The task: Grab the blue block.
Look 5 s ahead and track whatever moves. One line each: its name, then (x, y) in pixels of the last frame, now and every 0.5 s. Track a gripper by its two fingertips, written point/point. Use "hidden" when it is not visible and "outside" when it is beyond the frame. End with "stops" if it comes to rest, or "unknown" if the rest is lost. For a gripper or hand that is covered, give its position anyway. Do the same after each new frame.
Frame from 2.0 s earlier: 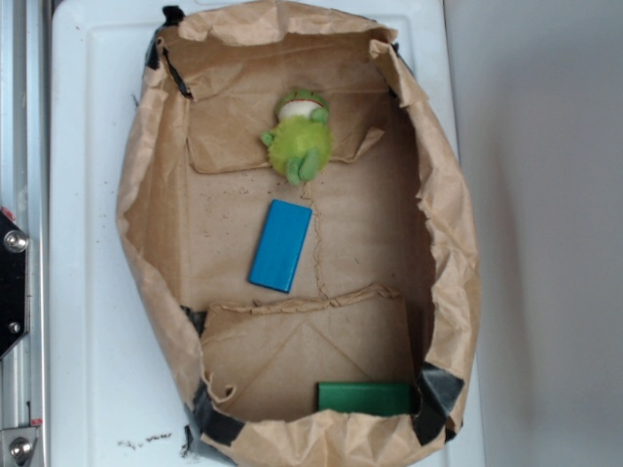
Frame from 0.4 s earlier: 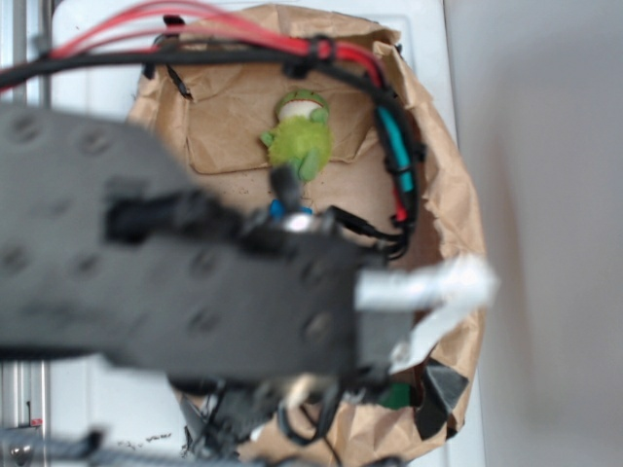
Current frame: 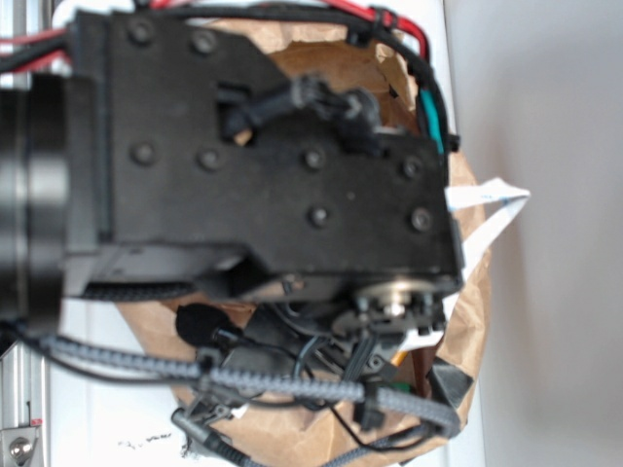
blue block: hidden hidden (279, 245) (279, 245) (279, 245) (279, 245) (279, 245) (281, 245) (283, 244) (283, 244) (291, 239)
black robot gripper: (261, 364)/(375, 290) (265, 351)/(379, 279) (287, 288)/(401, 222) (262, 234)/(370, 168) (217, 257)/(311, 203) (208, 266)/(291, 218) (229, 272)/(298, 245) (241, 269)/(307, 248) (251, 255)/(317, 239) (250, 256)/(308, 241) (259, 252)/(309, 239)

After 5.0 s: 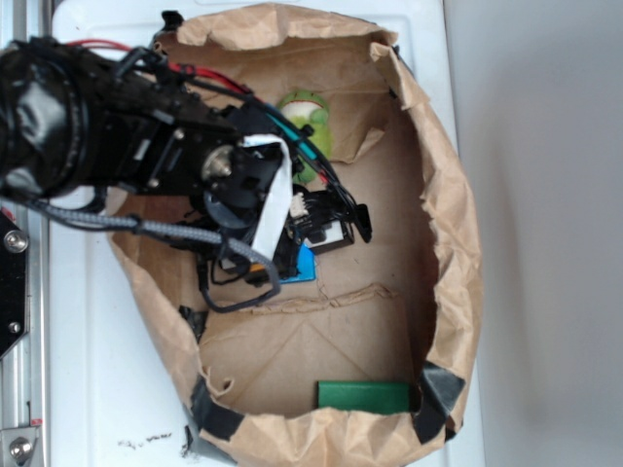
blue block: (291, 239) (298, 236) (304, 234) (307, 233) (307, 233) (307, 233) (307, 233) (307, 233) hidden hidden hidden
black robot gripper: (259, 252)/(309, 239) (287, 250)/(340, 223) (327, 248)/(384, 201) (331, 243)/(387, 189) (313, 235)/(364, 183) (294, 227)/(341, 176) (284, 316)/(326, 248) (327, 365)/(357, 278) (356, 326)/(375, 229) (356, 306)/(382, 209) (356, 304)/(384, 207)

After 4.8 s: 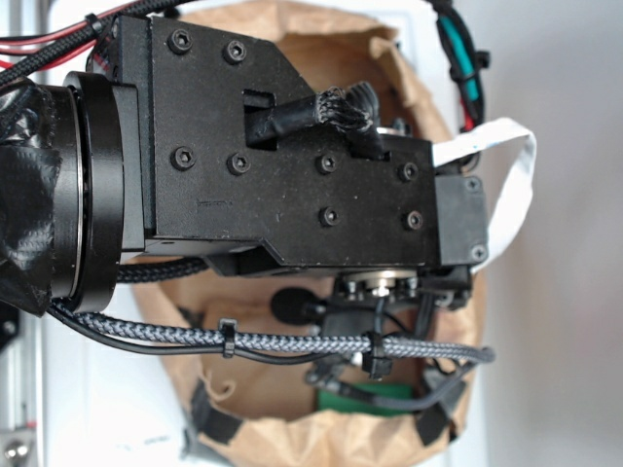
black robot gripper: (356, 305)/(382, 207) (355, 304)/(386, 206) (324, 259)/(366, 171) (286, 233)/(341, 161) (272, 234)/(332, 166) (264, 239)/(326, 174) (270, 249)/(326, 188) (278, 251)/(328, 191) (280, 257)/(328, 198) (285, 259)/(333, 202) (300, 256)/(344, 201)

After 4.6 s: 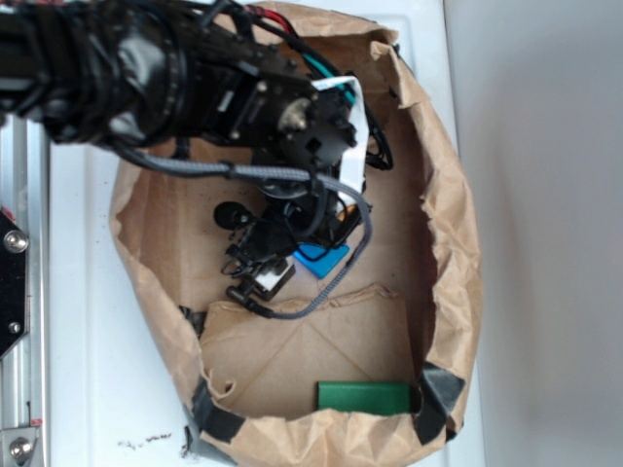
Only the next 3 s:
blue block: (307, 233) (315, 227) (323, 221) (310, 232) (304, 233) (295, 209) (276, 197)
black robot gripper: (286, 259)/(335, 202) (304, 255)/(346, 201) (322, 251)/(358, 199) (318, 259)/(349, 210) (311, 252)/(327, 204) (311, 231)/(318, 177) (306, 222)/(310, 163)

